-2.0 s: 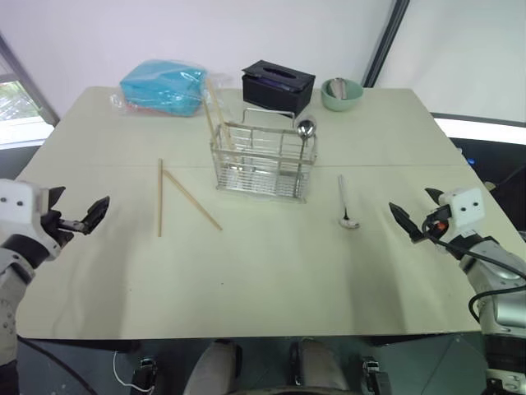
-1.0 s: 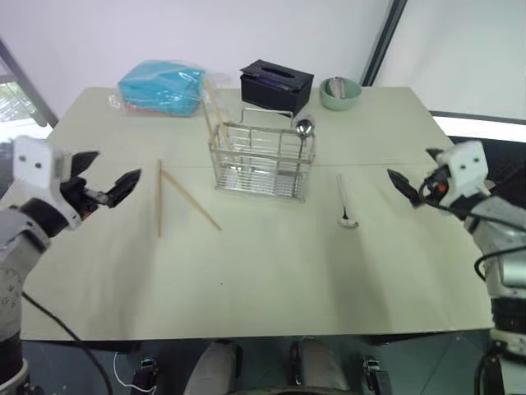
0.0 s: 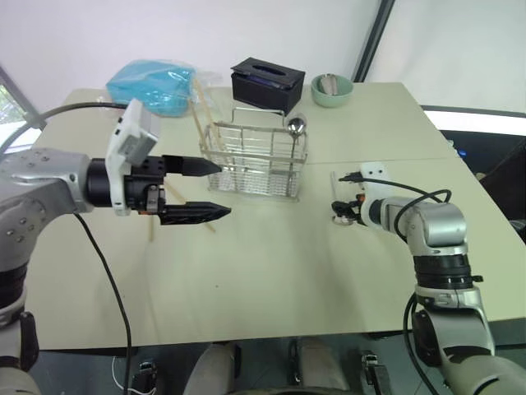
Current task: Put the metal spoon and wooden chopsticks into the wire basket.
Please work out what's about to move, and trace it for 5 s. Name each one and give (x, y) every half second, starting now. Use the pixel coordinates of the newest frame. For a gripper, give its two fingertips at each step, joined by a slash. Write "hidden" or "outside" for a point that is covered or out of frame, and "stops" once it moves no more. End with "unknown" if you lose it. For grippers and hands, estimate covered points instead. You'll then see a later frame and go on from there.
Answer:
metal spoon: (338, 202) (338, 193) (339, 93) (301, 95) (273, 137) (273, 168) (280, 174) (285, 175) (288, 175) stops
wooden chopstick: (151, 202) (153, 201) (149, 203) (148, 203) (148, 203) (148, 203) (153, 200) (157, 198) (160, 196) (162, 196) (123, 96)
wooden chopstick: (186, 202) (188, 202) (184, 202) (182, 202) (181, 202) (181, 202) (185, 201) (191, 200) (196, 199) (205, 198) (210, 197)
left gripper: (222, 169)/(232, 210) (223, 160)/(232, 200) (221, 141)/(235, 179) (215, 131)/(233, 166) (209, 123)/(230, 158) (192, 105)/(217, 136) (111, 126)/(129, 131) (139, 169)/(152, 173) (161, 181)/(172, 186) (160, 184)/(167, 185) (118, 88)/(123, 90)
right gripper: (349, 200)/(332, 205) (342, 193)/(333, 197) (340, 99)/(334, 101) (310, 84)/(296, 88) (295, 94)/(268, 103) (319, 73)/(284, 86) (325, 143)/(310, 180) (320, 172)/(306, 212) (322, 172)/(303, 209) (326, 171)/(305, 206) (332, 169)/(310, 202)

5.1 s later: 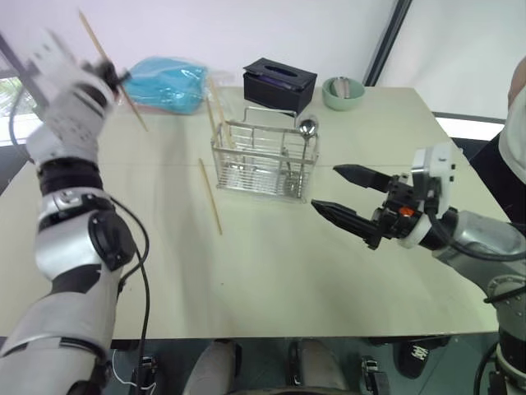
wooden chopstick: (113, 71) (203, 53) (227, 82) (226, 116) (224, 117) (223, 116) (223, 116) (223, 116) (219, 116) (230, 115) (230, 115)
wooden chopstick: (210, 197) (214, 197) (214, 197) (213, 197) (211, 197) (211, 197) (211, 196) (210, 194) (182, 196) (161, 37) (206, 55)
left gripper: (107, 63)/(113, 67) (182, 12)/(188, 12) (223, 46)/(236, 44) (205, 43)/(234, 39) (180, 61)/(209, 59) (186, 136)/(196, 146) (205, 167)/(215, 174) (205, 177)/(210, 178) (178, 176)/(183, 177) outside outside
right gripper: (333, 168)/(311, 201) (333, 170)/(307, 199) (344, 169)/(316, 197) (344, 167)/(317, 196) (339, 166)/(313, 195) (330, 165)/(308, 196) (330, 169)/(305, 198) (333, 166)/(307, 194) (333, 163)/(307, 191) (332, 163)/(307, 192) (340, 161)/(314, 188)

